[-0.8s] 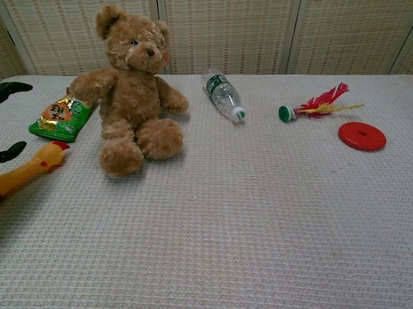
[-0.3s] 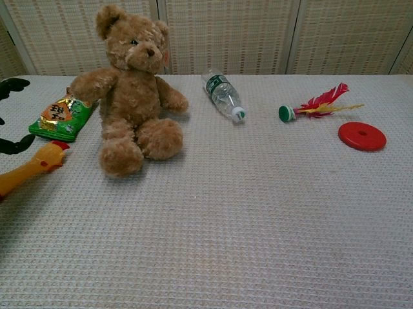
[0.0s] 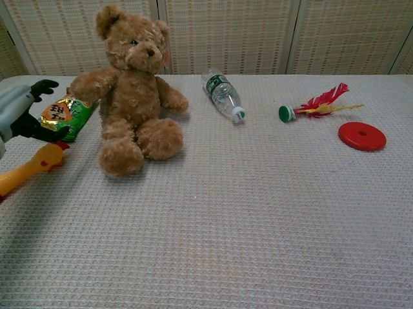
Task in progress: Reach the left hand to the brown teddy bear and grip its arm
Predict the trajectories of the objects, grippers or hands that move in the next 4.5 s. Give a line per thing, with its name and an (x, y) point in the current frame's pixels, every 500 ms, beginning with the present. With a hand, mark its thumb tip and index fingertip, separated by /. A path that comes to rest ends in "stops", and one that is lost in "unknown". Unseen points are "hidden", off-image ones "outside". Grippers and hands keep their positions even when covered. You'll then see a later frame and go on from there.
brown teddy bear: (132, 95) (132, 95) (133, 95) (134, 96) (135, 96) (136, 96) (135, 96) (134, 98) (125, 100) (111, 100)
left robot hand: (68, 129)/(57, 84) (102, 109)/(86, 71) (112, 94)/(96, 59) (105, 88)/(101, 70) (105, 85)/(103, 69) (105, 85)/(105, 70) (105, 91)/(105, 75) (107, 101)/(106, 83) (87, 113)/(94, 83) (55, 126)/(72, 77)

